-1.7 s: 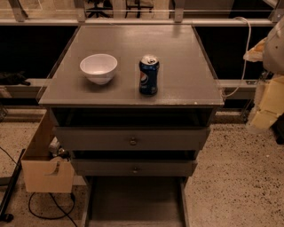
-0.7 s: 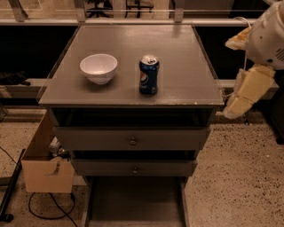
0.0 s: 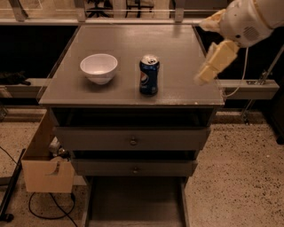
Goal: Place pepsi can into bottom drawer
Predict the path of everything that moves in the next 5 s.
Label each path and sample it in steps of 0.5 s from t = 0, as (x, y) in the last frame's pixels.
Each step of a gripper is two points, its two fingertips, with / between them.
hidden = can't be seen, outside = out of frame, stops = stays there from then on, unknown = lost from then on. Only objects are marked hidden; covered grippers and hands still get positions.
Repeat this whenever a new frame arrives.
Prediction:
blue pepsi can: (149, 75) (149, 75) (149, 75) (149, 75) (149, 75) (149, 75) (149, 75) (149, 75) (149, 75) (152, 69) (161, 70)
robot gripper with yellow fingers: (197, 82)/(200, 25) (178, 75)/(184, 28) (163, 77)/(172, 37) (150, 82)/(161, 47) (143, 84)/(154, 55) (140, 84)/(151, 60) (141, 82)/(148, 64) (141, 80)/(147, 66) (141, 80)/(146, 67) (144, 73)/(150, 60) (153, 76)/(159, 59)

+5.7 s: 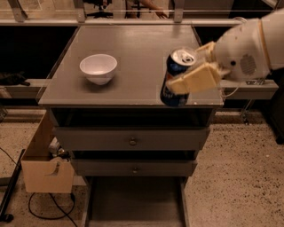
blue pepsi can: (178, 77) (183, 108) (178, 114) (167, 146) (156, 177) (162, 180) (162, 178) (161, 174) (165, 174) (169, 173) (168, 178)
robot gripper with yellow fingers: (167, 85)/(174, 63) (169, 117)/(179, 91) (164, 124)/(174, 98) (154, 155)/(164, 130) (145, 186)/(153, 163) (151, 189)/(158, 166) (151, 186)/(158, 165) (150, 182)/(157, 162) (155, 180)/(161, 162) (160, 179)/(165, 161) (159, 183)/(164, 167)

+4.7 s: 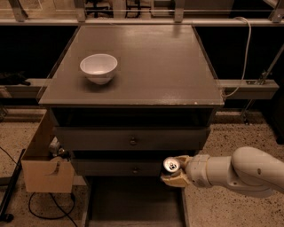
blue pepsi can: (170, 173) (167, 180) (164, 192) (160, 203) (156, 203) (151, 203) (147, 198) (149, 194) (150, 193) (145, 196) (141, 198)
robot gripper with yellow fingers: (161, 178)/(166, 161) (158, 186)/(163, 169) (156, 197)/(161, 182) (153, 206)/(158, 193) (148, 206)/(153, 193) (144, 205)/(148, 194) (140, 200)/(145, 189) (142, 196)/(147, 186) (142, 194)/(147, 186) (138, 198)/(142, 189) (134, 202)/(138, 192)

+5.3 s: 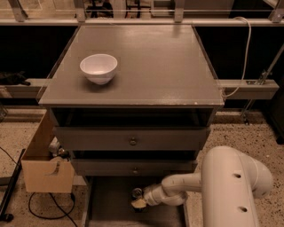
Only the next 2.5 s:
blue pepsi can: (138, 200) (141, 199) (144, 198) (146, 197) stops
robot gripper with yellow fingers: (132, 204)/(135, 194) (135, 203)/(138, 193) (139, 201)/(142, 191) (141, 200)/(144, 190) (141, 201)/(145, 188) (140, 203)/(145, 187)

